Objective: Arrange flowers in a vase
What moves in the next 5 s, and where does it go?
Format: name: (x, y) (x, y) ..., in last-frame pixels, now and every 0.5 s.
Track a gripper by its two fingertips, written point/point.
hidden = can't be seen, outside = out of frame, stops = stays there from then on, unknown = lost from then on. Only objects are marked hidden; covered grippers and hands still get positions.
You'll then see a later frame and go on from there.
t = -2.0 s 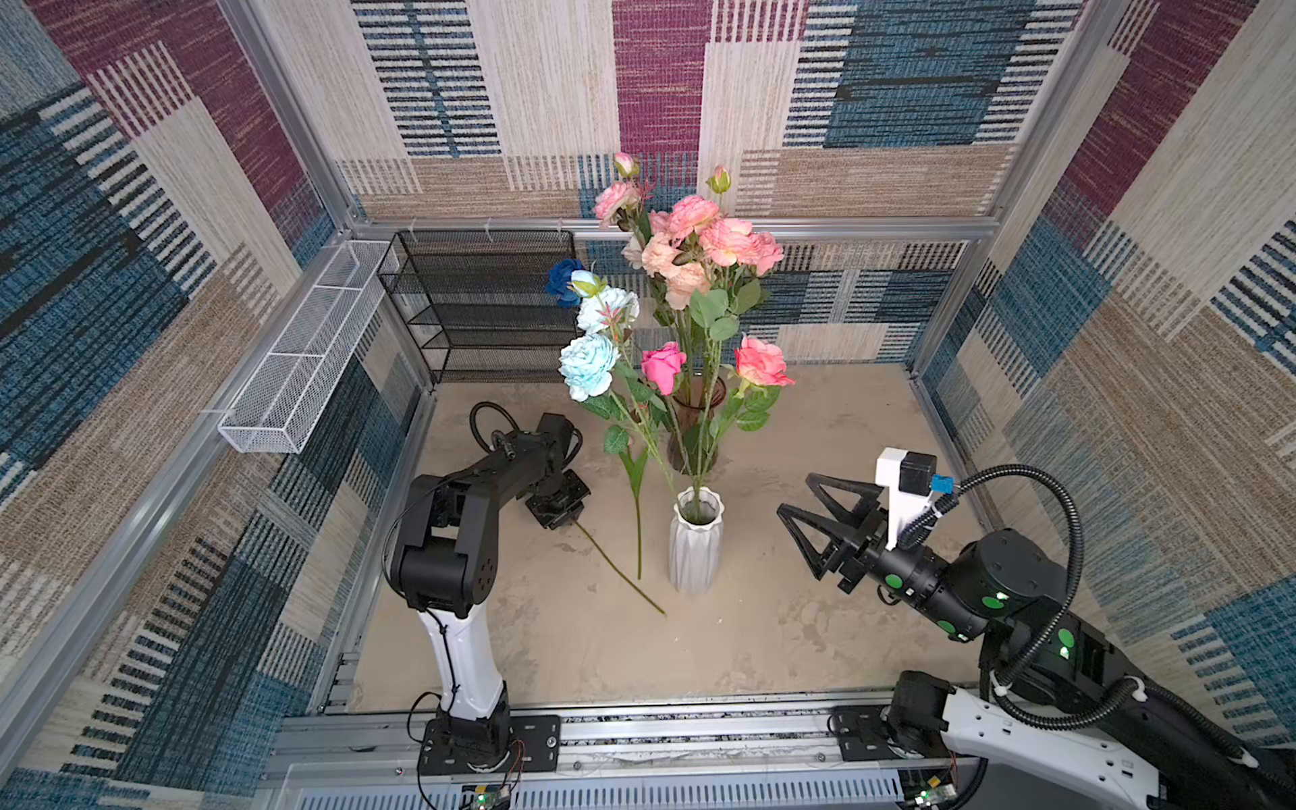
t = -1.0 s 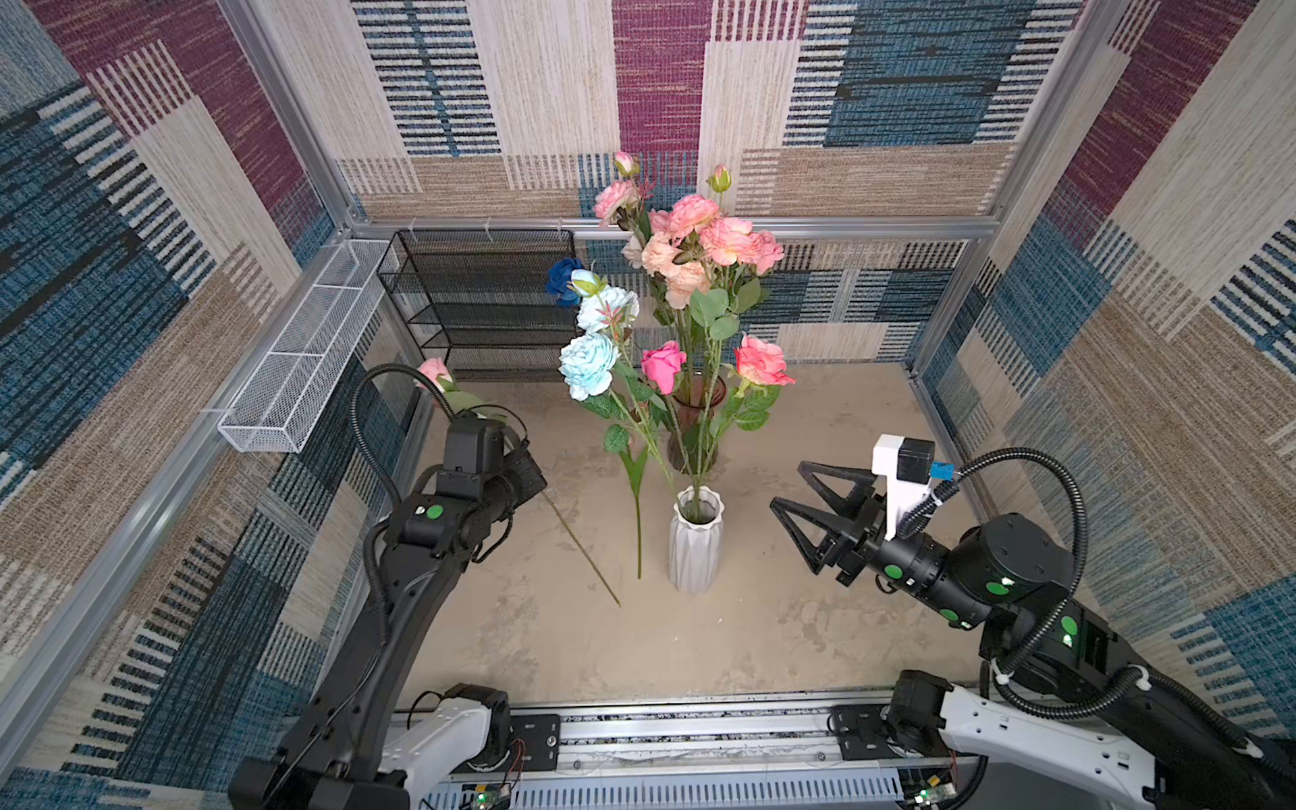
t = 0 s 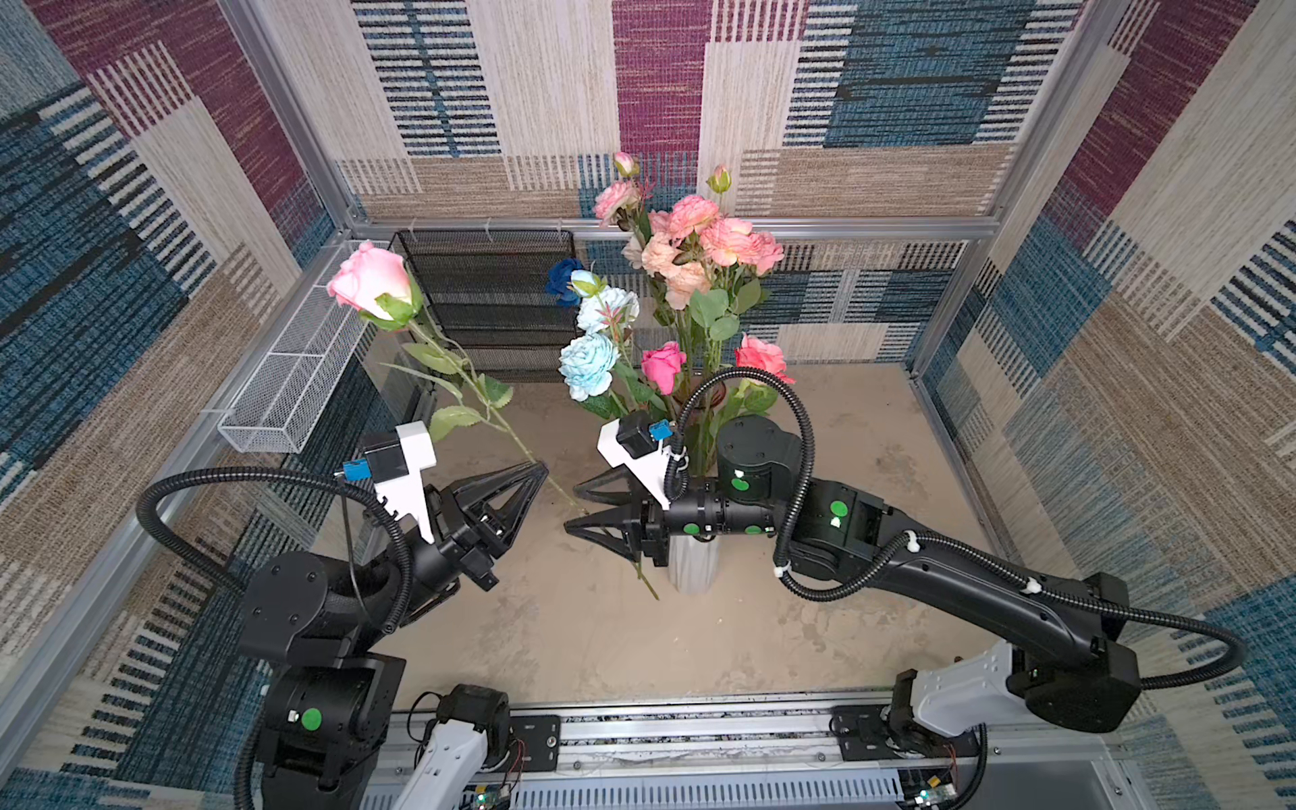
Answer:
light pink rose: (476, 401) (502, 395) (737, 320) (712, 301) (693, 351) (699, 427) stops
pale pink tulip: (636, 484) (636, 484) (636, 484) (636, 484) (636, 484) (636, 484) (636, 484) (636, 484) (636, 484) (627, 483) (601, 494)
left gripper: (541, 464)/(545, 468) (539, 454)/(559, 472) (516, 446)/(557, 470) (528, 460)/(568, 469) (543, 470)/(579, 472) (556, 474)/(590, 473) (575, 475)/(605, 476) (604, 468)/(624, 478) (630, 472)/(650, 480) (625, 479)/(636, 483) (599, 498)/(606, 498)
right gripper: (565, 526)/(575, 490) (571, 516)/(573, 510) (707, 474)/(711, 468) (695, 424)/(701, 420) (684, 435)/(698, 423) (690, 473)/(721, 442) (721, 489)/(752, 461) (765, 471)/(795, 465) (778, 468)/(808, 466) stops

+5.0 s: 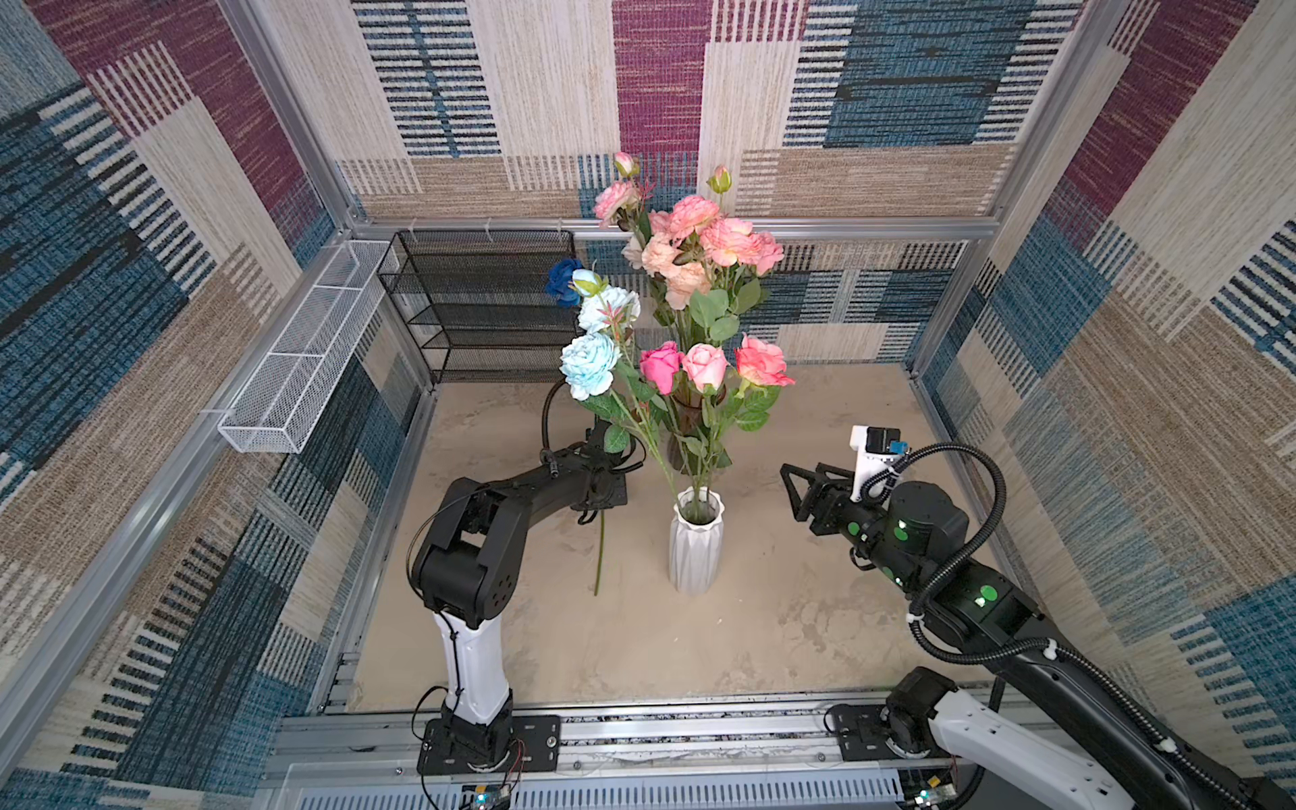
pale pink tulip: (603, 494) (572, 497) (558, 492) (583, 492) (597, 492) (610, 492) (644, 473) (715, 414) (734, 412) (708, 473) (704, 519)
left gripper: (601, 498)/(608, 498) (573, 494)/(579, 494) (561, 481)/(567, 485) (586, 488)/(590, 493) (589, 490)/(597, 499) (591, 491)/(603, 506) (581, 491)/(602, 509) (545, 487)/(585, 505) (533, 487)/(580, 504) stops
right gripper: (782, 468)/(816, 466) (782, 464)/(816, 464) (769, 466)/(800, 456) (683, 547)/(689, 501) (656, 552)/(661, 520) (629, 558)/(632, 540) (631, 538)/(633, 530) (688, 469)/(691, 462) (705, 453)/(711, 447) (691, 494)/(704, 484) (724, 529)/(761, 499)

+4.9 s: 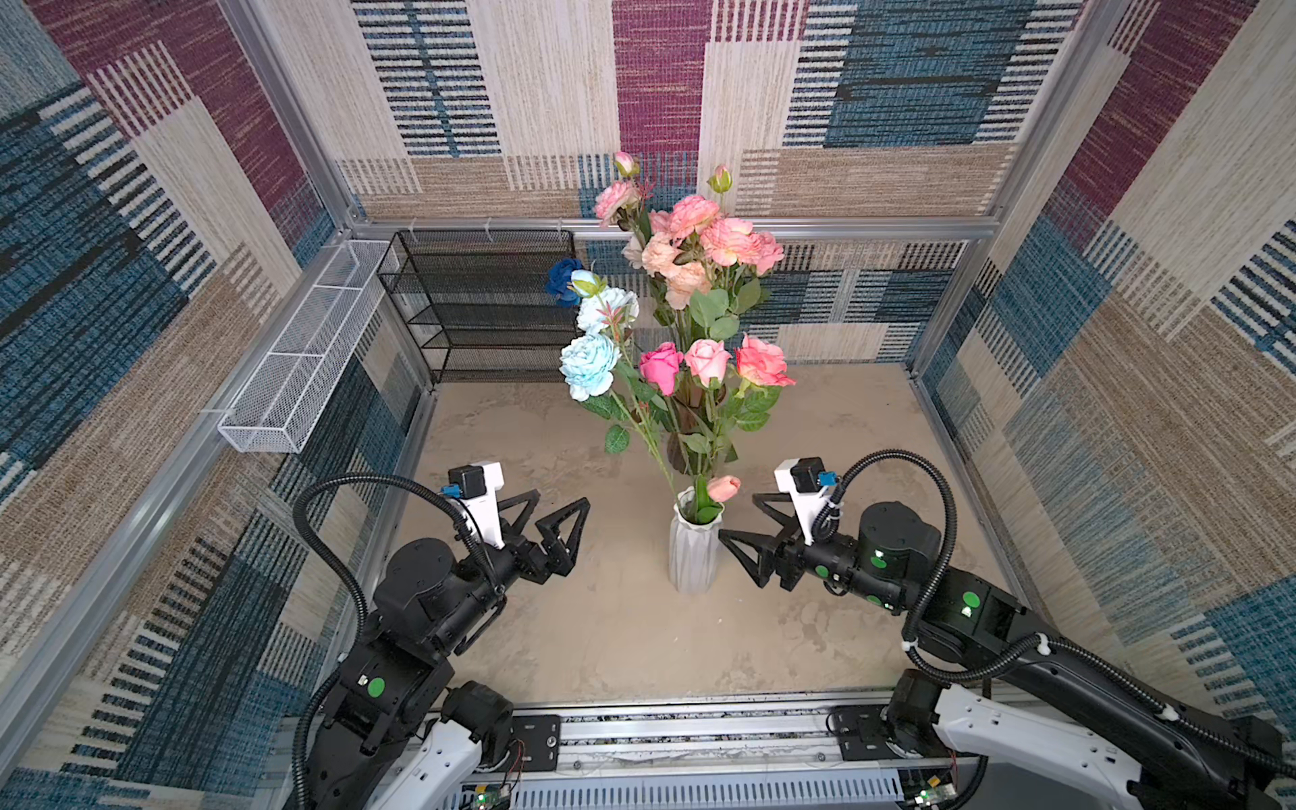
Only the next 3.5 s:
left gripper: (537, 494)/(587, 500) (529, 498)/(581, 490) (516, 462)/(551, 460) (509, 487)/(542, 491) (508, 499)/(541, 507) stops
right gripper: (719, 533)/(753, 498) (759, 504)/(808, 502) (794, 452)/(822, 466) (808, 446)/(835, 463) (827, 442)/(850, 463) (849, 447)/(866, 470) (841, 472)/(861, 495) (837, 470)/(859, 494)

